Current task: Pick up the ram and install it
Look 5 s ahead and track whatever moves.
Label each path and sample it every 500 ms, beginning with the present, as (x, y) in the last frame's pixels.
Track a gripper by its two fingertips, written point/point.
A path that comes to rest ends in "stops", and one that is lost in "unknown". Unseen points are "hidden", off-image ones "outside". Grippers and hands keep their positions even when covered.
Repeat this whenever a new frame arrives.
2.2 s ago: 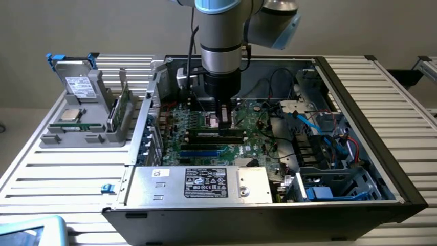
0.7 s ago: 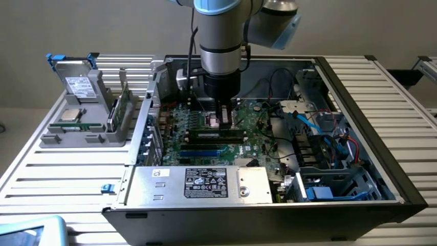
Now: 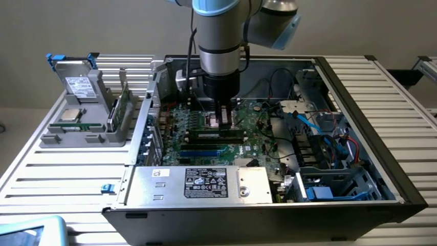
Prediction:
gripper: (224, 133)/(224, 134) (224, 134)/(224, 135) (223, 134)/(223, 135) (223, 134)/(223, 135) (223, 134)/(223, 136) (223, 135)/(223, 136) (223, 135)/(223, 136) (223, 135)/(223, 137) (223, 132)/(224, 135) (224, 128)/(225, 131) (228, 125)/(229, 129)

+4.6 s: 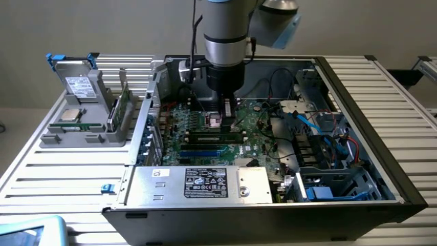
gripper: (225, 127)/(225, 131) (229, 125)/(230, 128) (233, 124)/(234, 128) (233, 124)/(234, 128) (233, 125)/(233, 127) (235, 126)/(235, 127) (233, 128)/(233, 128) (232, 129)/(232, 129) stops

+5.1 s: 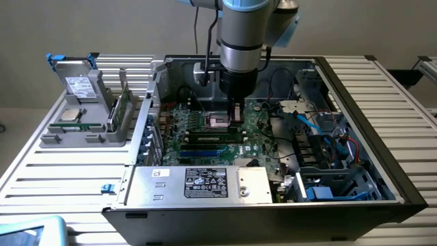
gripper: (232, 132)/(232, 132) (233, 132)/(233, 132) (233, 133)/(233, 133) (233, 134)/(233, 134) (232, 133)/(232, 133) (226, 131)/(226, 131) (218, 131)/(218, 131) (215, 132)/(215, 132) stops

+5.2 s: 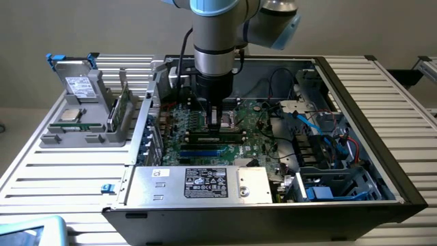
gripper: (214, 134)/(214, 135) (214, 134)/(214, 135) (214, 133)/(214, 133) (216, 129)/(216, 129) (220, 128)/(220, 128) stops

